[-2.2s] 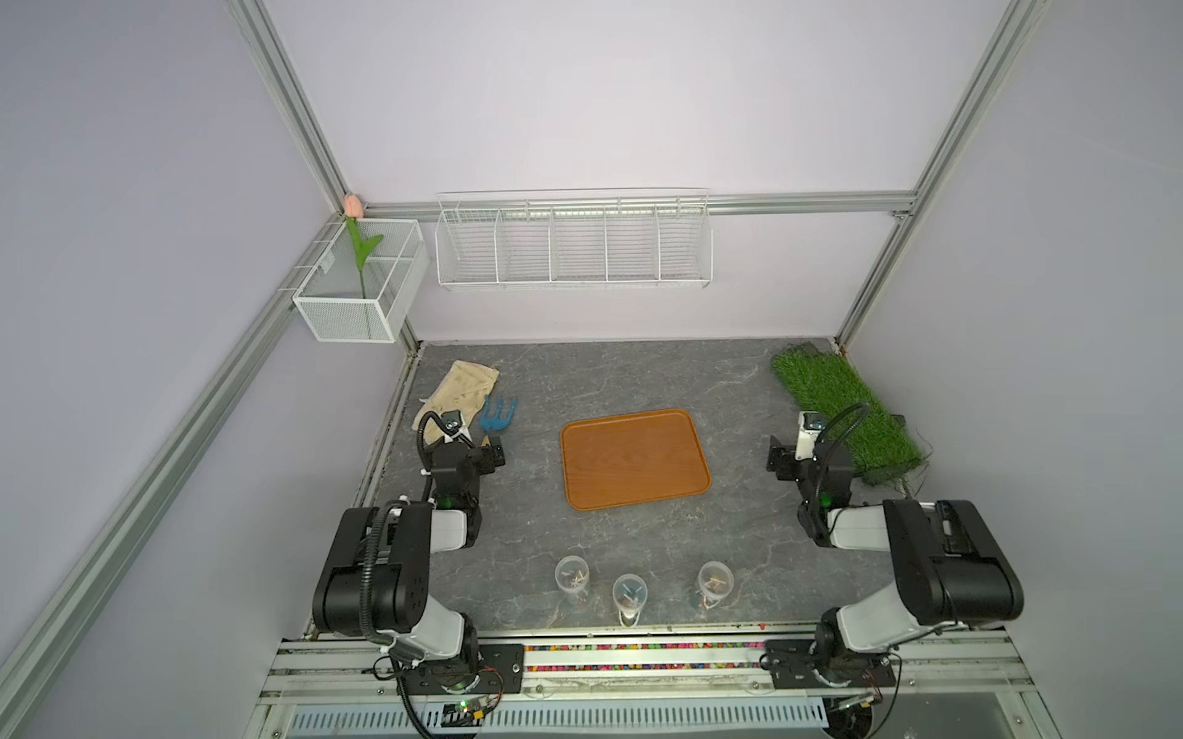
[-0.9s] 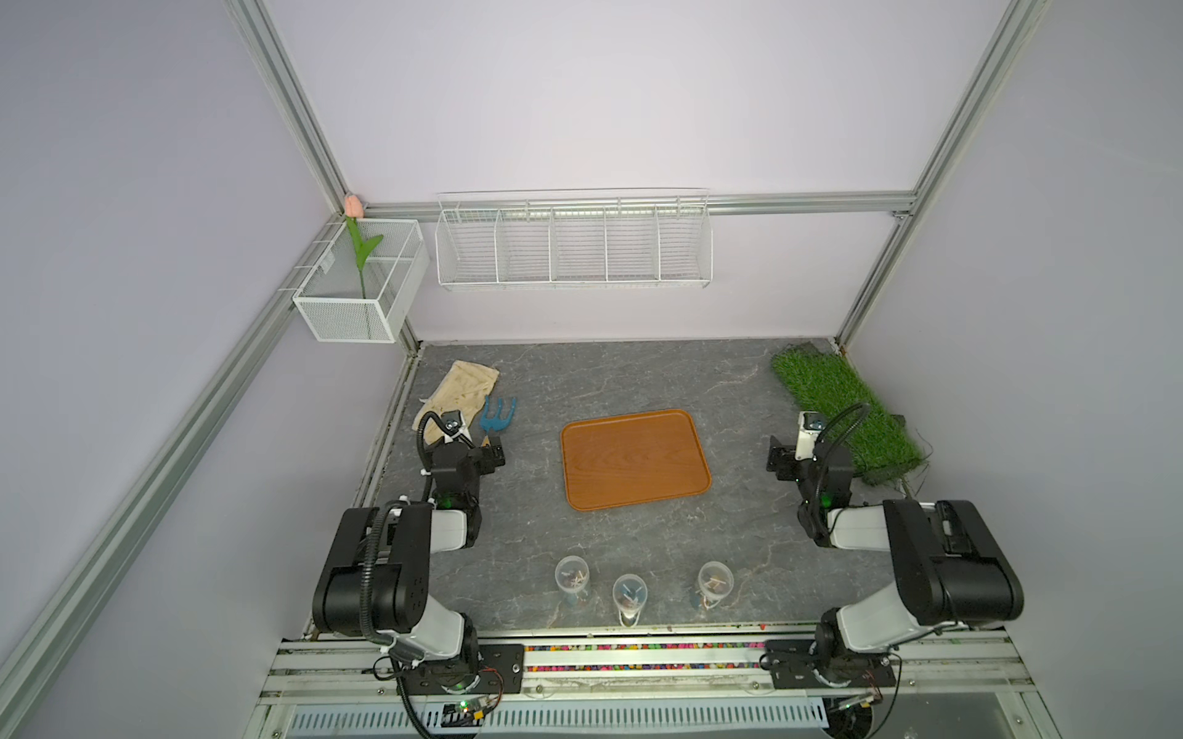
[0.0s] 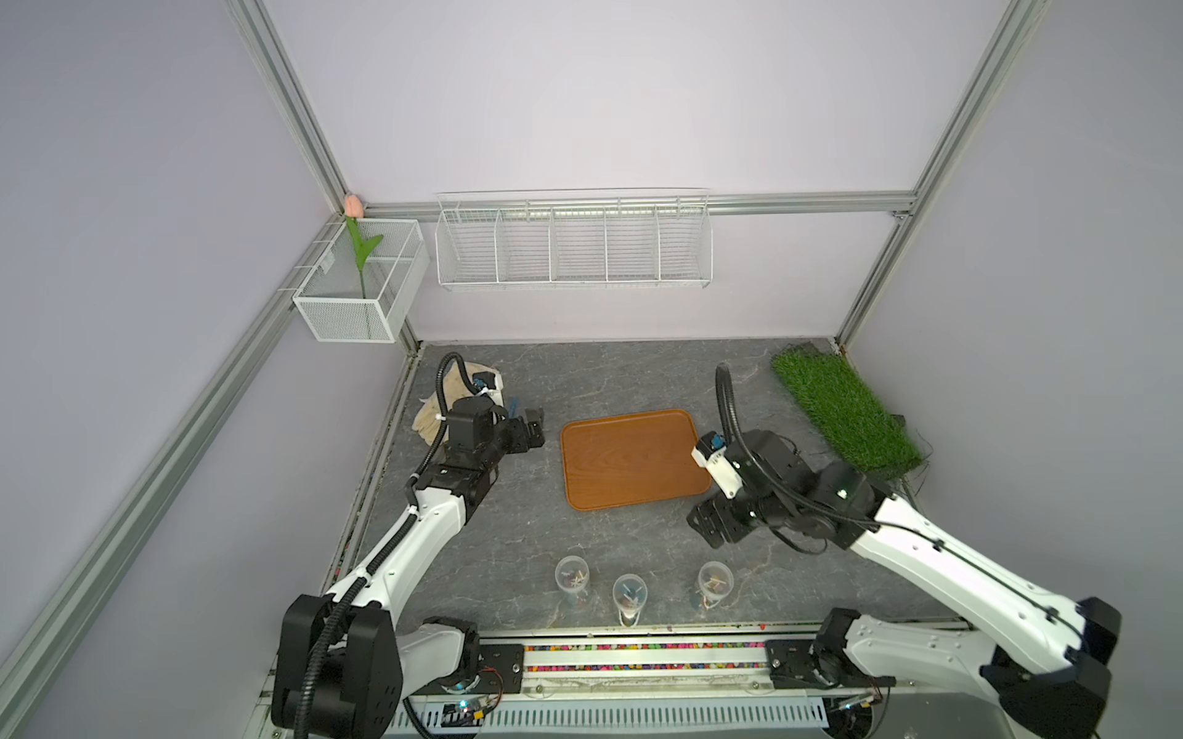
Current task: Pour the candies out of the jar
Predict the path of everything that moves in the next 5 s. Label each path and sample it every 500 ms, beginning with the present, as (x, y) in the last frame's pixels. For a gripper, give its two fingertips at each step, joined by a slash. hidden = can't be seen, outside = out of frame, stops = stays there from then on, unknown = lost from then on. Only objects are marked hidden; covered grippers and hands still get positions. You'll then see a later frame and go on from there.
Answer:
clear plastic candy jar: (713, 586) (713, 586) (711, 578) (685, 509) (655, 435) (647, 432) (645, 432) (647, 432) (643, 417) (639, 400) (638, 399)
clear round jar lid: (715, 578) (715, 578) (714, 571) (698, 499) (678, 421) (670, 416) (666, 416) (667, 416) (658, 401) (648, 383) (646, 381)
robot's left gripper: (495, 417)/(540, 412) (492, 435)/(537, 427) (494, 435)/(538, 426) (517, 392)/(561, 395) (584, 398)/(620, 431) (619, 411)/(642, 456) (639, 428)/(651, 463) (651, 438)/(659, 466) (646, 423)/(661, 445) (637, 407)/(655, 427) (635, 406)/(654, 425)
robot's right gripper: (690, 521)/(727, 496) (699, 595)/(739, 562) (701, 585)/(724, 567) (676, 450)/(698, 437) (672, 432)/(688, 416) (661, 432)/(671, 415) (658, 435)/(665, 417) (660, 437)/(667, 418) (687, 381)/(715, 357) (665, 380)/(694, 367) (637, 389)/(666, 378)

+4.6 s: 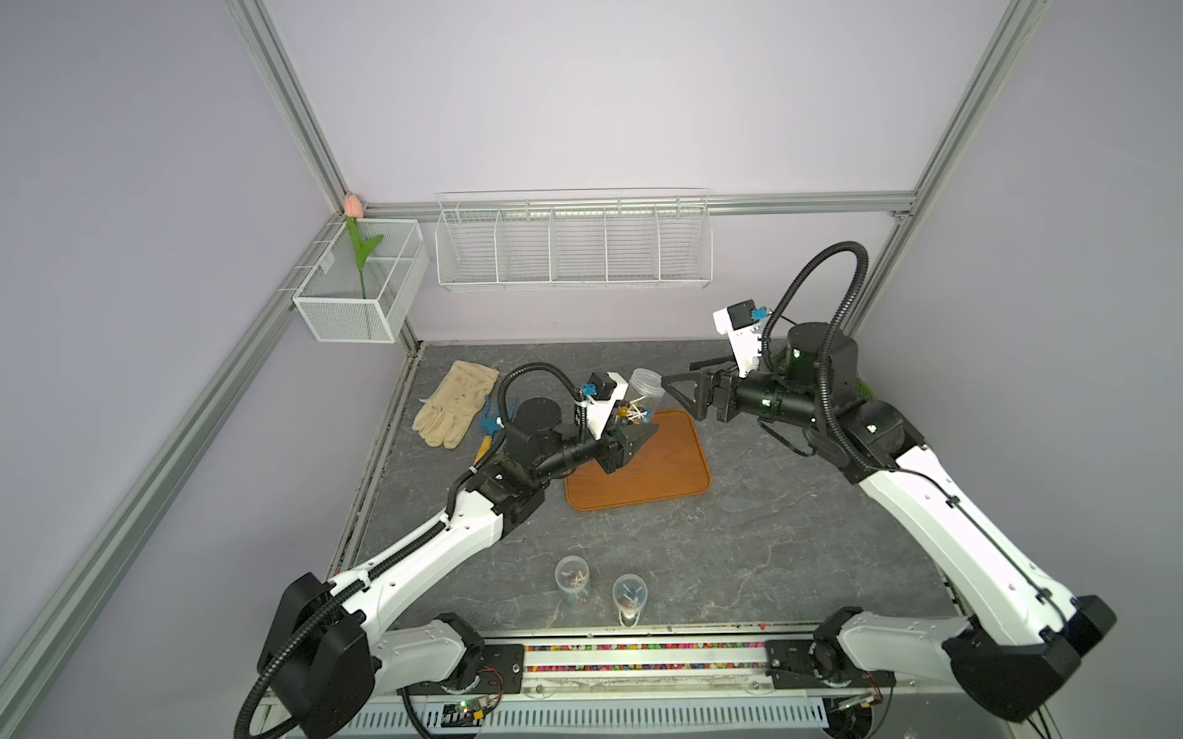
robot's right gripper: (662, 380)/(691, 368) (636, 389)/(665, 379) (625, 382)/(651, 373) (626, 380)/(642, 373) (638, 382)/(639, 363) (642, 392)/(645, 358) (647, 374)/(666, 351) (623, 377)/(651, 362) (626, 374)/(654, 364) (623, 375)/(643, 369) (630, 374)/(643, 365)

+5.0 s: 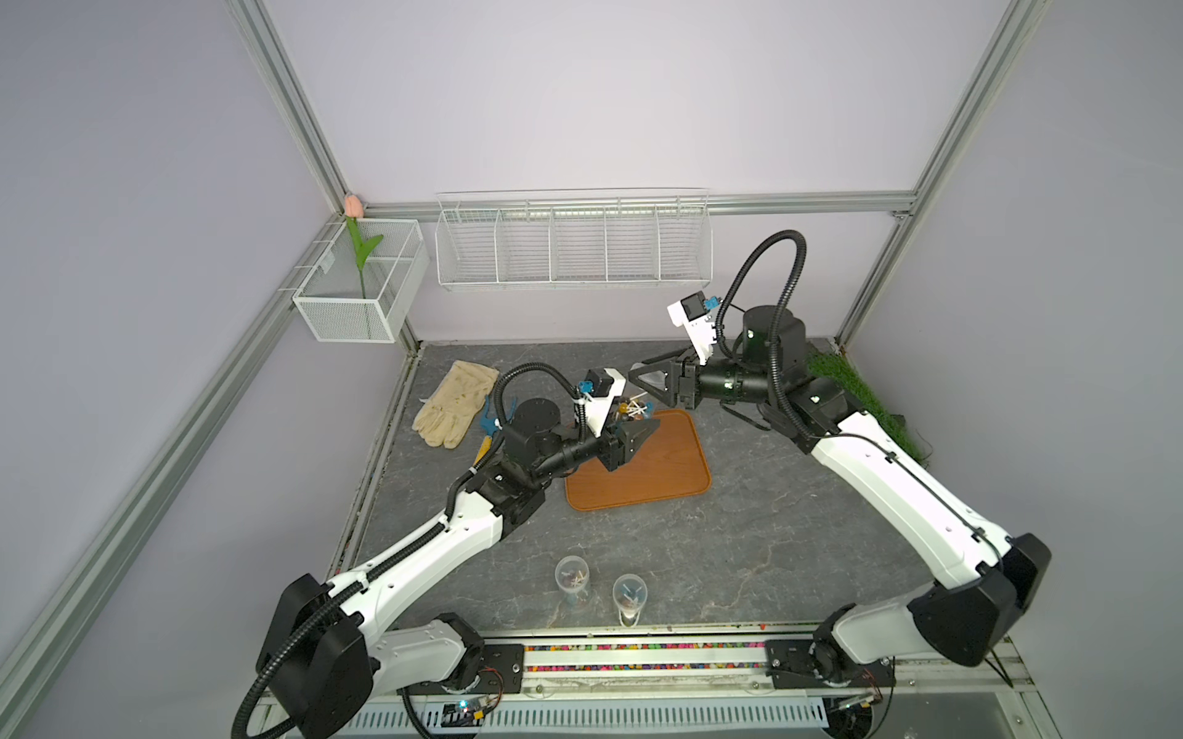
robot's right gripper: (630, 374)/(643, 365) (640, 381)/(636, 355) (650, 357)/(667, 334) (638, 377)/(665, 364) (630, 380)/(648, 373) (642, 381)/(651, 368) (654, 398)/(652, 367) (654, 369)/(672, 343) (638, 375)/(662, 357) (632, 378)/(650, 366) (637, 378)/(648, 364)

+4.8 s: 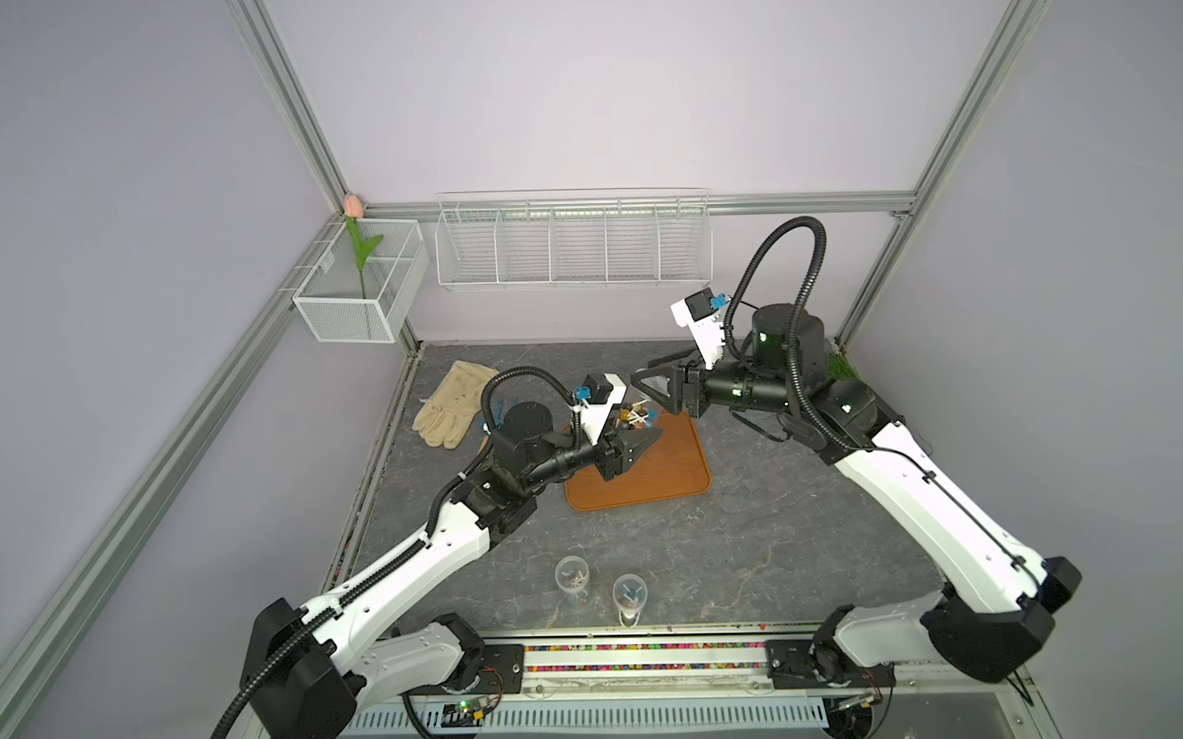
robot's right gripper: (632, 379)/(648, 366) (644, 386)/(646, 363) (647, 386)/(655, 347) (656, 360)/(684, 339) (637, 373)/(659, 358) (637, 376)/(655, 364) (635, 379)/(650, 365) (644, 396)/(643, 369) (657, 389)/(667, 350) (676, 380)/(697, 354) (673, 381)/(694, 356)

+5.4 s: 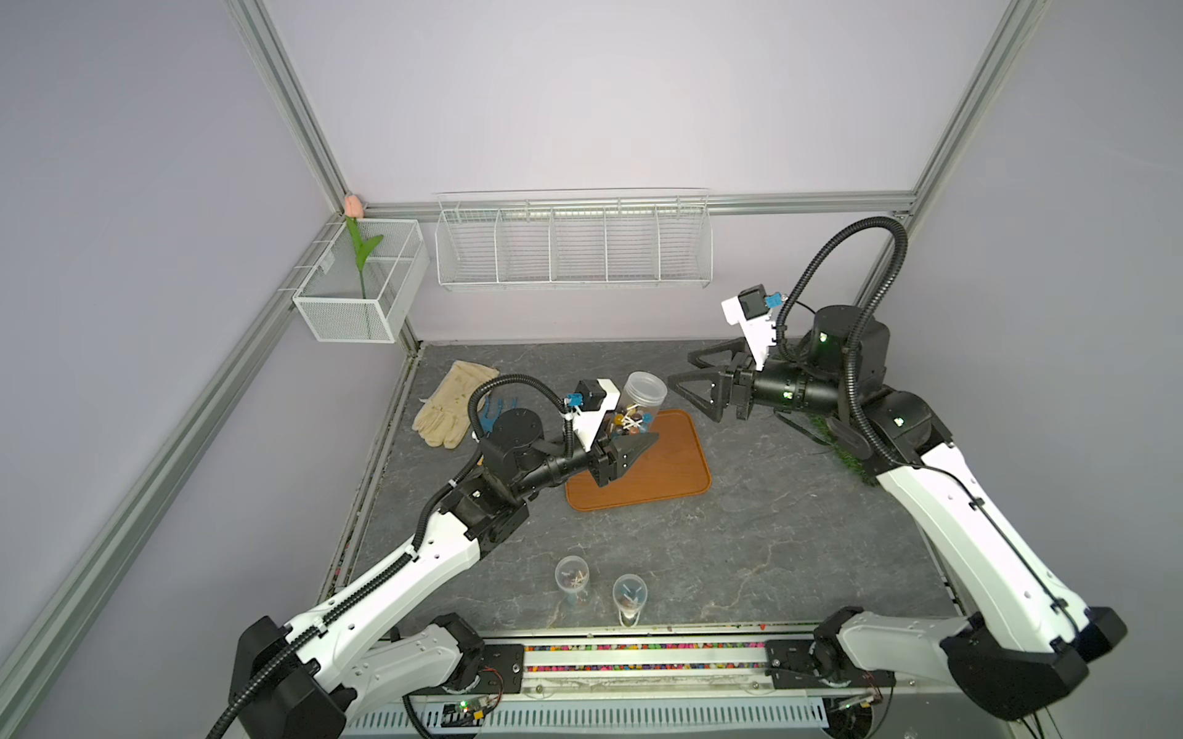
robot's right gripper: (668, 381)/(688, 358) (638, 387)/(663, 370) (629, 386)/(648, 376) (635, 396)/(641, 378) (642, 406)/(638, 380) (642, 405)/(637, 378) (637, 408)/(634, 378) (633, 418)/(628, 381) (632, 415)/(630, 373) (635, 394)/(643, 359) (623, 384)/(649, 358)

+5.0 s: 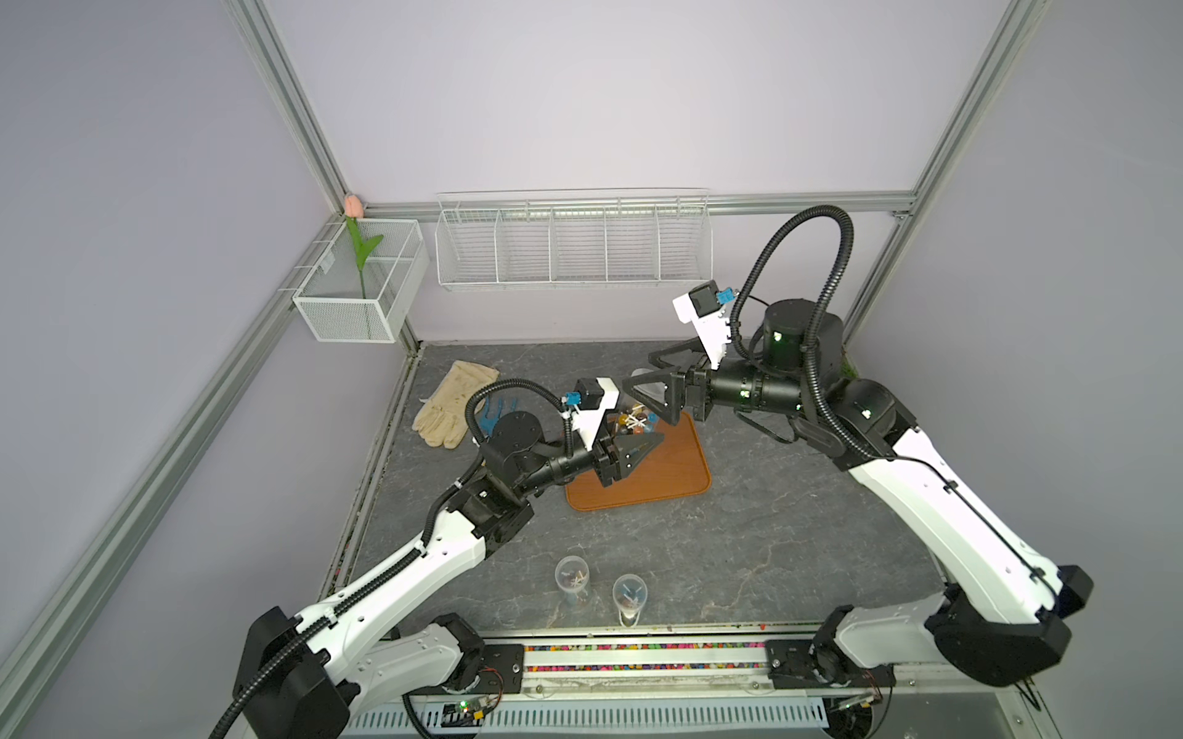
clear plastic candy jar: (640, 403) (636, 405) (636, 405) (640, 411) (645, 418) (648, 423) (647, 422) (646, 422) (647, 421) (651, 419) (665, 430)
clear round jar lid: (647, 384) (643, 384) (643, 384) (648, 380) (652, 375) (662, 378) (689, 412) (717, 446) (728, 460) stops
robot's left gripper: (644, 409)/(660, 433) (641, 408)/(658, 432) (640, 410)/(657, 433) (646, 413)/(660, 440) (657, 427)/(668, 455) (652, 427)/(663, 454) (649, 427)/(662, 455) (648, 427)/(661, 454) (649, 428)/(662, 454) (652, 427)/(665, 451) (664, 439)/(679, 457)
robot's right gripper: (623, 384)/(649, 358) (620, 383)/(644, 364) (620, 382)/(637, 368) (630, 392)/(633, 371) (644, 398)/(633, 370) (647, 379)/(643, 352) (702, 391)/(722, 383) (715, 454)/(737, 454) (712, 455)/(745, 458) (713, 432)/(753, 437) (720, 440)/(760, 446)

